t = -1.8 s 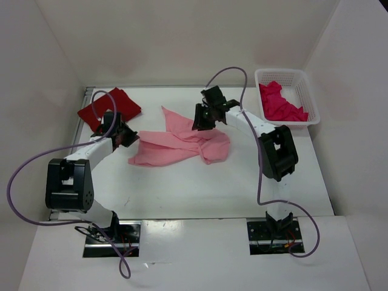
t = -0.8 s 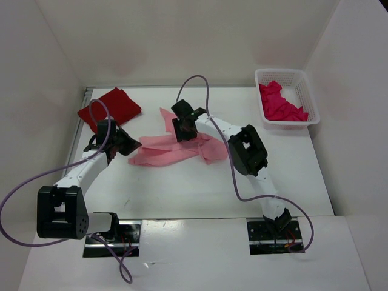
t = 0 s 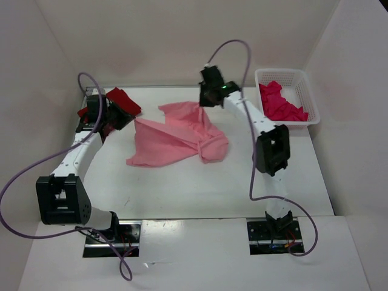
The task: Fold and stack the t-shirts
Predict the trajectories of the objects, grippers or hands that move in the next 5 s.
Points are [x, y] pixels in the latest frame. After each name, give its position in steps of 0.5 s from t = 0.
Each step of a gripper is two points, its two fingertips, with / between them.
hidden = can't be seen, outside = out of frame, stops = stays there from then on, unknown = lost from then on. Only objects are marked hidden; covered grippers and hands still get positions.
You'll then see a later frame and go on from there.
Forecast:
pink t-shirt: [178, 137] [176, 135] [175, 134] [175, 133] [176, 133] [182, 135] [189, 138] [189, 138] [191, 144] stops
robot's left gripper: [133, 117]/[133, 117] [122, 128]/[122, 128] [126, 129]/[126, 129] [129, 129]/[129, 129] [122, 111]/[122, 111] [124, 129]/[124, 129] [126, 136]/[126, 136] [127, 137]/[127, 137] [124, 128]/[124, 128] [124, 126]/[124, 126] [126, 132]/[126, 132]
robot's right gripper: [203, 105]/[203, 105] [225, 114]/[227, 115] [179, 141]/[188, 141] [186, 136]/[186, 136] [249, 133]/[249, 133] [246, 146]/[247, 146] [211, 135]/[222, 136] [214, 139]/[214, 139] [224, 178]/[234, 181] [228, 168]/[234, 171] [234, 146]/[234, 147]

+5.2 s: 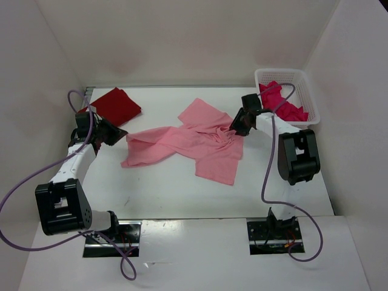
pink t-shirt: [192, 142] [192, 142] [192, 142] [192, 141] [195, 133] [204, 102] [200, 99] [184, 114] [194, 50] [190, 111] [195, 135]
robot's left gripper: [126, 132]/[126, 132] [127, 129]/[127, 129] [129, 130]/[129, 130] [130, 132]/[130, 132] [146, 109]/[146, 109] [65, 33]/[65, 33] [74, 43]/[74, 43] [110, 66]/[110, 66] [95, 42]/[95, 42] [122, 128]/[122, 128] [126, 156]/[126, 156]
robot's right gripper: [231, 130]/[236, 133] [239, 169]/[242, 172] [232, 181]/[237, 186] [230, 182]/[230, 182] [235, 134]/[235, 134] [314, 23]/[314, 23] [282, 1]/[282, 1] [245, 44]/[245, 44] [273, 14]/[273, 14] [250, 144]/[250, 144] [254, 168]/[254, 168]

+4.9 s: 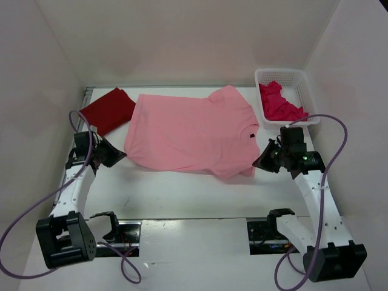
robot's left gripper: [125, 154]/[125, 154] [126, 154]/[126, 154] [126, 141]/[126, 141] [129, 135]/[129, 135] [124, 137]/[129, 132] [127, 154]/[128, 153] [130, 151]/[131, 150] stops
robot's right gripper: [254, 163]/[254, 163] [254, 164]/[254, 164] [252, 132]/[252, 132] [250, 125]/[250, 125] [249, 123]/[253, 125] [251, 147]/[251, 147] [252, 149]/[260, 157] [257, 155]/[261, 159] [257, 155]/[257, 155] [260, 144]/[260, 144] [259, 140]/[264, 144]

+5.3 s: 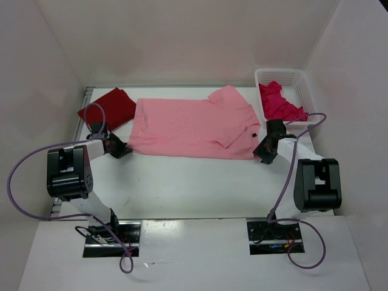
pink t-shirt: [196, 126] [196, 126] [195, 134] [197, 141] [199, 148] [201, 154] stops
robot's left gripper: [131, 150]/[131, 150] [132, 150]/[132, 150] [128, 161]/[128, 161] [129, 174]/[129, 174] [122, 178]/[131, 161] [131, 157]/[133, 156] [162, 163]/[164, 161] [163, 170]/[165, 169] [161, 174]/[163, 172] [157, 161]/[160, 160] [139, 123]/[145, 118]
robot's right gripper: [256, 156]/[261, 160] [259, 155]/[259, 155] [262, 153]/[262, 153] [264, 166]/[264, 166] [263, 165]/[273, 171] [243, 172]/[246, 174] [232, 173]/[237, 177] [233, 176]/[233, 176] [227, 163]/[228, 164] [226, 151]/[226, 151] [224, 120]/[224, 120]

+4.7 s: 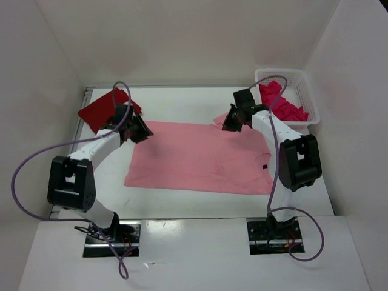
pink t-shirt: [202, 156] [202, 156] [202, 156] [202, 156] [202, 156] [202, 156] [202, 156] [202, 156] [201, 157] [200, 164] [200, 167]
robot's left gripper: [148, 137]/[152, 134] [138, 122]/[145, 118] [136, 123]/[142, 120] [141, 120]/[141, 120] [142, 121]/[142, 121] [142, 118]/[142, 118] [143, 119]/[143, 119] [143, 120]/[143, 120] [140, 113]/[140, 113] [131, 129]/[131, 129] [128, 144]/[128, 144]
robot's right gripper: [223, 129]/[223, 129] [228, 119]/[228, 119] [229, 115]/[230, 115] [226, 111]/[229, 112] [231, 101]/[238, 103] [234, 100]/[242, 103] [238, 107]/[243, 108] [241, 107]/[241, 107] [255, 110]/[255, 110] [263, 146]/[263, 146] [264, 155]/[264, 155]

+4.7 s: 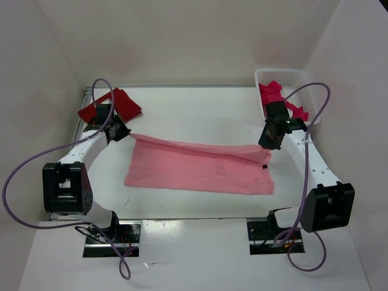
robot's left gripper: [129, 133]/[129, 133] [126, 146]/[127, 145] [135, 142]/[138, 140] [148, 147]/[150, 146] [149, 148]/[152, 147] [149, 149]/[152, 147] [149, 149]/[152, 147] [150, 149]/[152, 147] [150, 148]/[152, 147] [151, 142]/[153, 140] [152, 140]/[155, 138]
robot's right gripper: [264, 147]/[264, 147] [264, 157]/[265, 158] [247, 154]/[248, 154] [233, 150]/[239, 151] [233, 151]/[235, 152] [232, 152]/[232, 152] [223, 163]/[223, 163] [224, 167]/[225, 167] [232, 170]/[232, 170] [231, 178]/[231, 178] [243, 167]/[243, 167]

